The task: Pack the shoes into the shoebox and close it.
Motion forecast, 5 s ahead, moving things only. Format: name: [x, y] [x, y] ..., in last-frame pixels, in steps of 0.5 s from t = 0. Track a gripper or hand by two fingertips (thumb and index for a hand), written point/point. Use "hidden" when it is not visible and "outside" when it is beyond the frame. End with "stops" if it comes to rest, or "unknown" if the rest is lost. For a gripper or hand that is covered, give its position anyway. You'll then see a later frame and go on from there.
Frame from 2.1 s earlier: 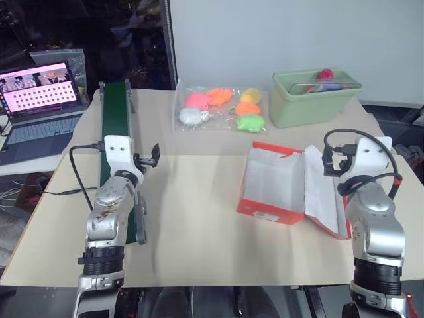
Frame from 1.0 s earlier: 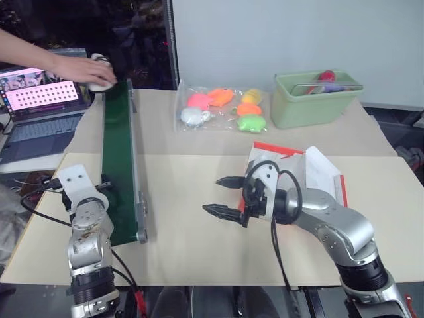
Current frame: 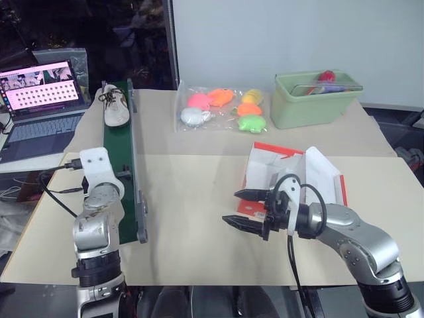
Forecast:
white sneaker with brown laces: [115, 105] [114, 126] [119, 146] [123, 158] [127, 146] [143, 98] [186, 112] [221, 124] [222, 123] [229, 116] [258, 122]
left gripper: [89, 169]/[125, 165] [87, 152]/[123, 149] [92, 154]/[123, 152] [107, 164]/[129, 166] [115, 155]/[130, 155] [132, 116]/[145, 114] [175, 127]/[187, 127] [210, 135]/[221, 137] [211, 134]/[223, 136] [208, 135]/[228, 139] [203, 150]/[224, 160]
right gripper: [222, 217]/[234, 194] [218, 215]/[230, 192] [214, 210]/[227, 187] [214, 204]/[228, 182] [215, 194]/[230, 175] [218, 164]/[237, 155] [217, 144]/[232, 141] [218, 127]/[229, 129] [221, 126]/[231, 129] [228, 121]/[237, 124] [257, 125]/[265, 127]

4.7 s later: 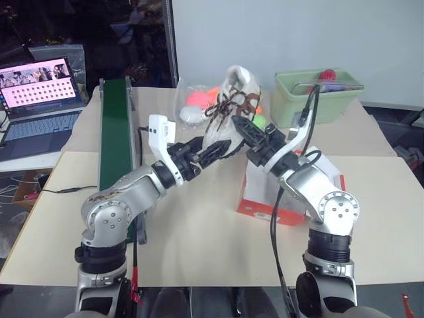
white sneaker with brown laces: [233, 112] [274, 128] [293, 165] [294, 189] [293, 194] [294, 196] stops
white sneaker with brown laces: hidden hidden hidden hidden hidden hidden hidden [107, 74] [114, 93] [114, 112] [114, 131]
red shoebox with hinged lid: [291, 188] [292, 188] [294, 188] [299, 191] stops
left gripper: [207, 136]/[231, 140] [200, 159]/[219, 173] [209, 170]/[224, 192] [219, 170]/[233, 196] [190, 164]/[210, 183] [138, 155]/[167, 162] [90, 162]/[127, 158] [91, 164]/[127, 161] [95, 162]/[132, 159] [97, 164]/[133, 162] [98, 166]/[134, 164]
right gripper: [232, 117]/[241, 121] [274, 131]/[281, 132] [296, 167]/[301, 165] [294, 188]/[298, 184] [274, 185]/[281, 177] [245, 179]/[256, 165] [227, 187]/[242, 168] [226, 192]/[241, 172] [226, 197]/[241, 177] [225, 195]/[241, 176] [224, 193]/[240, 175]
human hand: outside outside outside outside outside outside outside [98, 82]/[103, 76] [21, 131]/[34, 122] outside outside

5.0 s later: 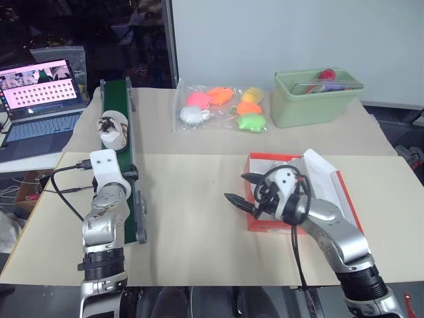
white sneaker with brown laces: [114, 131] [113, 154] [104, 121] [177, 123] [216, 121] [225, 118] [226, 118] [258, 105] [283, 107] [282, 153] [275, 187]
left gripper: [98, 166]/[134, 164] [104, 161]/[131, 157] [93, 123]/[105, 121] [163, 132]/[181, 134] [200, 135]/[221, 140] [203, 133]/[228, 142] [202, 131]/[230, 143] [195, 139]/[221, 156] [198, 150]/[221, 172] [205, 153]/[226, 177] [204, 152]/[225, 176]
right gripper: [224, 193]/[240, 175] [225, 193]/[241, 174] [225, 182]/[243, 167] [230, 148]/[243, 145] [223, 127]/[235, 132] [218, 126]/[230, 130] [220, 128]/[231, 130] [251, 116]/[260, 118] [280, 117]/[286, 120] [283, 158]/[289, 158] [276, 191]/[282, 187]

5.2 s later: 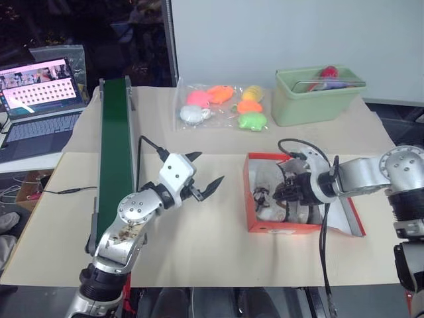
white sneaker with brown laces: [297, 199] [298, 199] [299, 200] [299, 200] [295, 199] [290, 197] [285, 195] [282, 193] [274, 192] [264, 196] hidden
white sneaker with brown laces: [272, 193] [271, 196] [270, 199] [270, 201] [266, 200] [262, 199] [258, 198] [256, 197] [250, 195] [244, 195] hidden
red shoebox with hinged lid: [299, 193] [299, 194] [299, 194] [299, 195] [294, 194] [289, 193] [284, 191] [281, 189] [273, 185] [257, 183] [252, 189]
left gripper: [202, 152]/[224, 176] [205, 153]/[226, 177] [207, 153]/[228, 177] [212, 158]/[232, 183] [216, 167]/[232, 195] [220, 177]/[233, 207] [219, 183]/[229, 214] [218, 185]/[227, 217] stops
right gripper: [272, 197]/[278, 191] [275, 184]/[280, 181] [277, 171]/[283, 172] [300, 167]/[304, 172] [313, 200]/[316, 207] [325, 233]/[328, 242] [325, 226]/[327, 233] [323, 210]/[328, 211] [318, 192]/[324, 191] [304, 167]/[308, 167] [262, 186]/[267, 185]

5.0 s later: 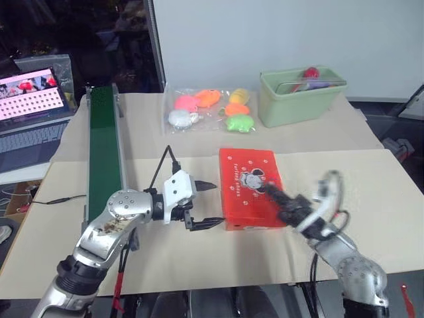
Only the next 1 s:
right gripper: [262, 186]/[267, 185] [229, 175]/[232, 174] [226, 182]/[229, 180]

